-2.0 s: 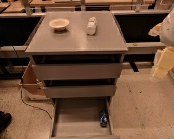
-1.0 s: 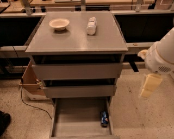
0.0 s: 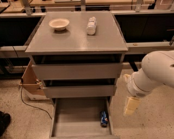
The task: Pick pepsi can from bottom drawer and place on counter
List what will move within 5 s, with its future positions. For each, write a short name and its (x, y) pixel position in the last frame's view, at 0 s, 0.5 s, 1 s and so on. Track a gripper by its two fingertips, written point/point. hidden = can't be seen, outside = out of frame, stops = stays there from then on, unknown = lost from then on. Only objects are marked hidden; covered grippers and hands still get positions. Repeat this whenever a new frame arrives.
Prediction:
robot gripper: (124, 76)/(127, 115) (120, 83)/(121, 120) (116, 89)/(116, 122) (113, 94)/(112, 124) (112, 98)/(110, 127) (109, 101)/(107, 128) (109, 101)/(107, 128) (105, 100)/(103, 126) (103, 100)/(100, 124) (101, 101)/(99, 125) (101, 103)/(98, 126)

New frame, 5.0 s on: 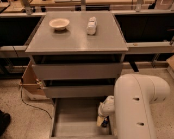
robot gripper: (101, 103)/(98, 126) (100, 105)/(99, 127) (100, 107)/(100, 129) (100, 108)/(101, 130) (101, 109)/(101, 129) (102, 110)/(102, 128) (103, 111)/(103, 127) (105, 109)/(104, 125) (106, 106)/(105, 123) (109, 101)/(108, 118) (113, 97)/(113, 114)

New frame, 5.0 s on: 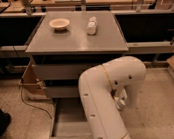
blue pepsi can: hidden (120, 101) (125, 98) (126, 97) hidden hidden hidden hidden hidden hidden hidden
robot gripper: (113, 97)/(113, 114) (121, 92)/(121, 111) (126, 89)/(125, 108) (126, 88)/(126, 108) (123, 90)/(125, 109) (120, 92)/(124, 111) (119, 93)/(123, 112) (119, 92)/(124, 112) (120, 92)/(124, 112) (119, 91)/(124, 111) (119, 87)/(123, 109)

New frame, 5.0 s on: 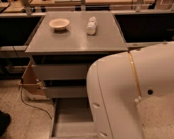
blue pepsi can: hidden hidden hidden (122, 82) (124, 68) (121, 57) (120, 49) (118, 43) (111, 39) (105, 36) (102, 34)
robot gripper: (119, 87)/(123, 109) (119, 82)/(123, 106) (120, 77)/(124, 102) (121, 69)/(124, 95) (123, 55)/(125, 81) (121, 44)/(120, 69) (120, 36)/(117, 61) (118, 30)/(114, 56) (113, 26)/(108, 52) (107, 23)/(102, 48) (104, 23)/(97, 45)

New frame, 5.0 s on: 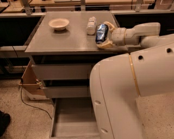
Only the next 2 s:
blue pepsi can: (102, 34) (100, 33) (97, 36) (98, 39) (100, 40)
robot gripper: (104, 23)/(97, 45) (102, 22)/(95, 44) (98, 25)/(94, 48) (98, 26)/(97, 53) (101, 24)/(99, 55)

